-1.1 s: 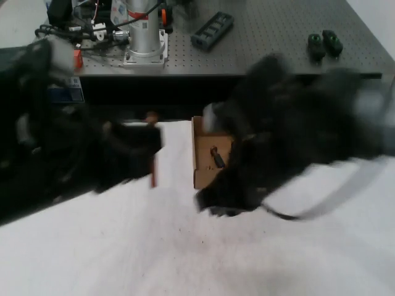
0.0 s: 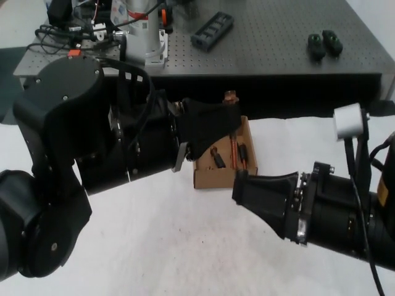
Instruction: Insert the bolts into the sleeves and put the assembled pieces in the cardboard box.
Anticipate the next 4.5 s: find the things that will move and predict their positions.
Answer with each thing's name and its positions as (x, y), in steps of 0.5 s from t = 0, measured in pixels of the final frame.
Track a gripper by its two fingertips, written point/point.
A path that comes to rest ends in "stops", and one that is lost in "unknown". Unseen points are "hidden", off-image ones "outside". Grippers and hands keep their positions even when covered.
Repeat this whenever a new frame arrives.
copper-colored bolt: (233, 131) (232, 125) (231, 119) (247, 120) (254, 121) (231, 148) (229, 157) stops
black sleeve: (239, 185) (236, 179) (232, 173) (247, 144) (254, 115) (230, 145) (228, 154) stops
left gripper: (239, 113)/(237, 121) (239, 107)/(236, 116) (238, 101)/(235, 110) (236, 106)/(233, 116) (222, 123)/(219, 136) (190, 176)/(186, 186) (134, 237)/(138, 267) (109, 285)/(112, 295) outside outside
right gripper: (236, 188)/(238, 196) (233, 182)/(235, 190) (230, 177)/(231, 184) (242, 145)/(245, 153) (246, 113)/(251, 122) (214, 137)/(233, 151) (225, 129)/(245, 141) (301, 229)/(305, 267) (318, 292)/(321, 295) outside

